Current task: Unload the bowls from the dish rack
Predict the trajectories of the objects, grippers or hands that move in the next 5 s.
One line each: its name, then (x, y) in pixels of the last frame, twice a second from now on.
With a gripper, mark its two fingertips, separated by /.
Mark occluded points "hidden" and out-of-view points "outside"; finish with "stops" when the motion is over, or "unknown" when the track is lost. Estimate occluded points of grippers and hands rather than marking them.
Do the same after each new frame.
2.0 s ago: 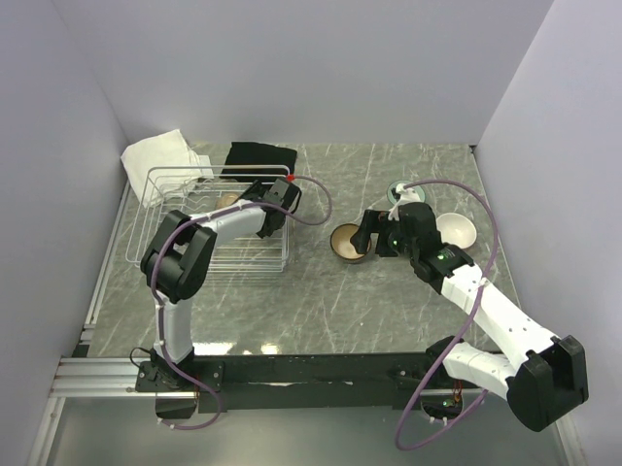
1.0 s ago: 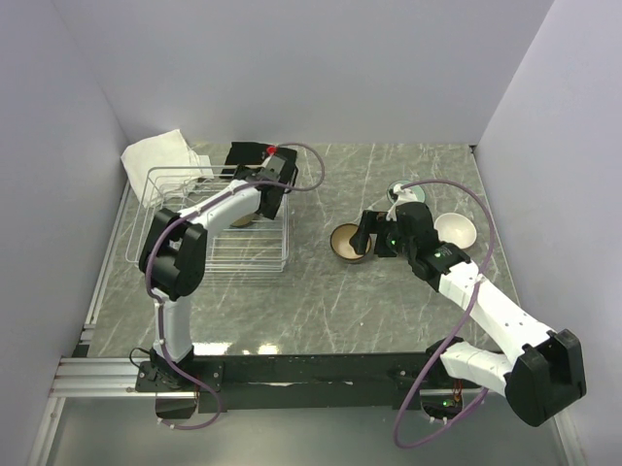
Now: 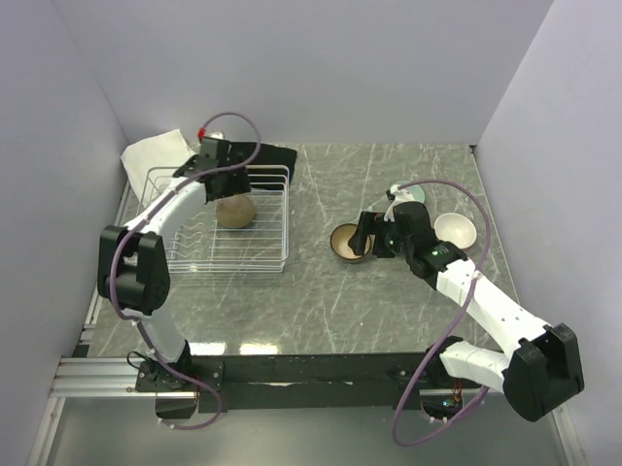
tan bowl with black interior: (235, 211) (236, 212) (262, 211) (265, 210) (265, 210) (265, 210) (265, 209) (265, 207) (259, 207) (250, 203) hidden
robot's left gripper: (215, 196)/(246, 189) (234, 204)/(262, 193) (269, 209)/(296, 201) (235, 197)/(260, 183) (238, 218)/(260, 203) (245, 215)/(265, 199) (249, 216)/(268, 199) (248, 212)/(262, 198) (242, 213)/(258, 200) (236, 196)/(259, 196) (251, 195)/(272, 211)
robot's right gripper: (350, 242)/(379, 242) (349, 243)/(378, 243) (348, 244)/(376, 244) (348, 244)/(376, 244) (347, 243)/(375, 243) (347, 243)/(375, 244) (347, 243)/(375, 244) (347, 243)/(375, 244) (347, 243)/(375, 244) (345, 238)/(373, 238) (353, 219)/(383, 221)

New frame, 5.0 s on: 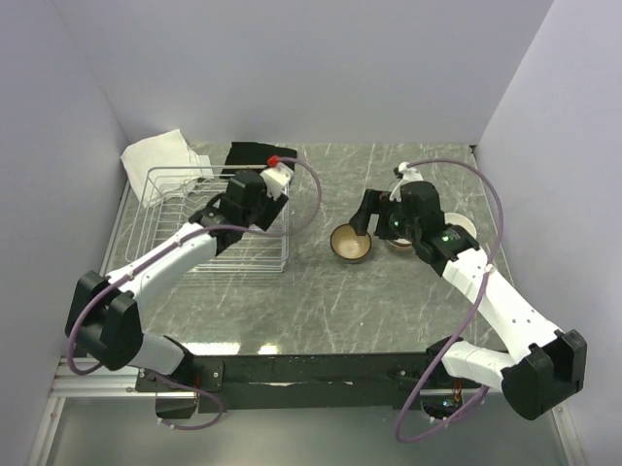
tan bowl with black interior: hidden (305, 219) (315, 242) (319, 248) (319, 251) (319, 251) (326, 240) (346, 220) (360, 234) (355, 236) (350, 236)
robot's left gripper: (250, 195)/(270, 210) (292, 211)/(305, 233) (312, 239)/(319, 258) (318, 246)/(323, 263) (319, 250)/(324, 267) (321, 253)/(325, 270) (316, 247)/(324, 270) (315, 235)/(339, 261) (277, 217)/(310, 230) (252, 215)/(283, 214) (245, 217)/(276, 214)
robot's right gripper: (352, 221)/(382, 223) (365, 202)/(394, 209) (346, 215)/(374, 222) (328, 234)/(356, 240) (327, 248)/(351, 248) (335, 254)/(336, 253) (340, 244)/(342, 243) (372, 212)/(374, 212) (377, 238)/(380, 239) (367, 226)/(369, 226) (364, 236)/(366, 236)

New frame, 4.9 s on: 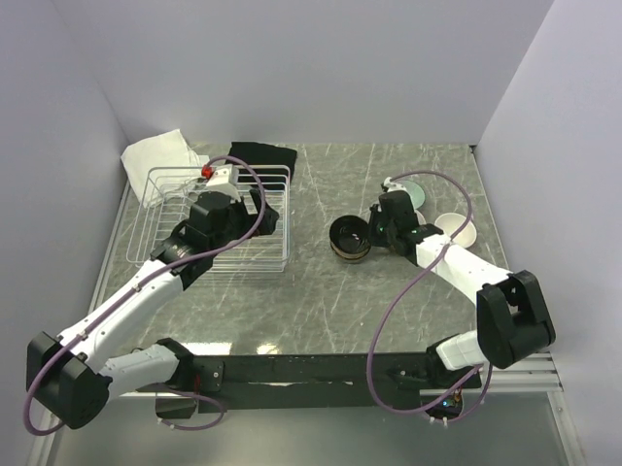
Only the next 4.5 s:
robot's left gripper: (246, 217)/(277, 214) (238, 219)/(270, 216) (230, 217)/(264, 215) (226, 211)/(260, 209) (224, 210)/(259, 209) (212, 208)/(248, 206) (157, 226)/(196, 216) (118, 261)/(154, 247) (107, 280)/(136, 266) (105, 284)/(133, 269)
robot's right gripper: (365, 235)/(367, 235) (364, 237)/(366, 238) (361, 232)/(376, 234) (371, 231)/(375, 231) (374, 234)/(374, 234) (372, 220)/(391, 223) (411, 204)/(444, 213) (429, 233)/(461, 243) (433, 246)/(464, 259) (436, 247)/(466, 262)

